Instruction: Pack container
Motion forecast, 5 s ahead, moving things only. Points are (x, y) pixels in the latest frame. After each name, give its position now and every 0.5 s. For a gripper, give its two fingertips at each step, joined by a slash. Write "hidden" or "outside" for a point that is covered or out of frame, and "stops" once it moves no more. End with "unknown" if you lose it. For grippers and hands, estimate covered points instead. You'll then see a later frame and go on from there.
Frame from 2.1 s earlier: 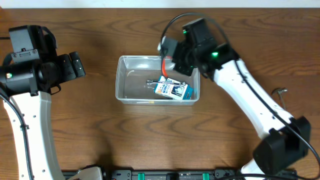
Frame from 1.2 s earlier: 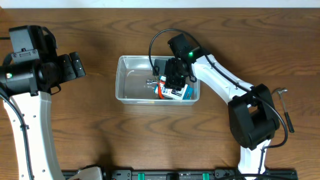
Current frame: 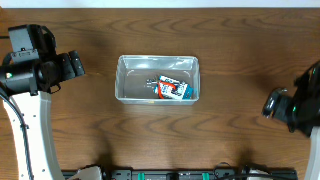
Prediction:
small hammer with black grip: (285, 109) (285, 109) (285, 109) (285, 109) (285, 109) (285, 109) (285, 109) (284, 109) (281, 109) (278, 106) (233, 71)
robot's right gripper: (264, 108)/(294, 121) (252, 113)/(279, 125) (259, 96)/(286, 101) (270, 103)/(295, 105) (274, 100)/(298, 100) (269, 103)/(290, 102) (273, 100)/(288, 101) (277, 100)/(284, 100) (280, 100)/(280, 100) (279, 99)/(280, 99) (257, 55)/(257, 54)

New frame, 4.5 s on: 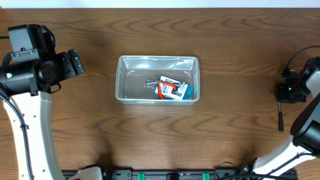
small hammer with black grip: (281, 109) (236, 73) (191, 52) (159, 69) (166, 74) stops
robot's left gripper: (49, 70)/(78, 61) (49, 70)/(78, 61) (49, 72)/(79, 63) (50, 73)/(79, 64) (50, 74)/(79, 65) (58, 71)/(90, 67) (51, 30)/(85, 28) (55, 62)/(90, 62) (64, 103)/(96, 102) (69, 112)/(100, 111) (71, 114)/(101, 114)
robot's right gripper: (280, 99)/(280, 99) (261, 59)/(261, 59) (164, 49)/(164, 48) (151, 71)/(151, 70) (155, 84)/(158, 62) (199, 21)/(224, 4) (255, 15)/(285, 10) (252, 50)/(281, 47) (234, 94)/(264, 87) (234, 127)/(261, 120) (235, 127)/(263, 119)

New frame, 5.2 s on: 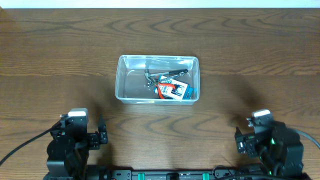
robot's left gripper: (70, 114)/(101, 114) (77, 122)/(106, 122) (84, 126)/(110, 126) (84, 127)/(110, 127) (84, 127)/(110, 127) (84, 127)/(110, 127) (84, 127)/(110, 127) (84, 127)/(110, 127) (84, 127)/(110, 127) (79, 101)/(107, 99) (86, 101)/(113, 101)
robot's right gripper: (237, 128)/(267, 120) (231, 134)/(257, 128) (230, 135)/(257, 129) (230, 135)/(257, 129) (232, 117)/(261, 111) (232, 103)/(261, 99) (244, 100)/(273, 103) stops

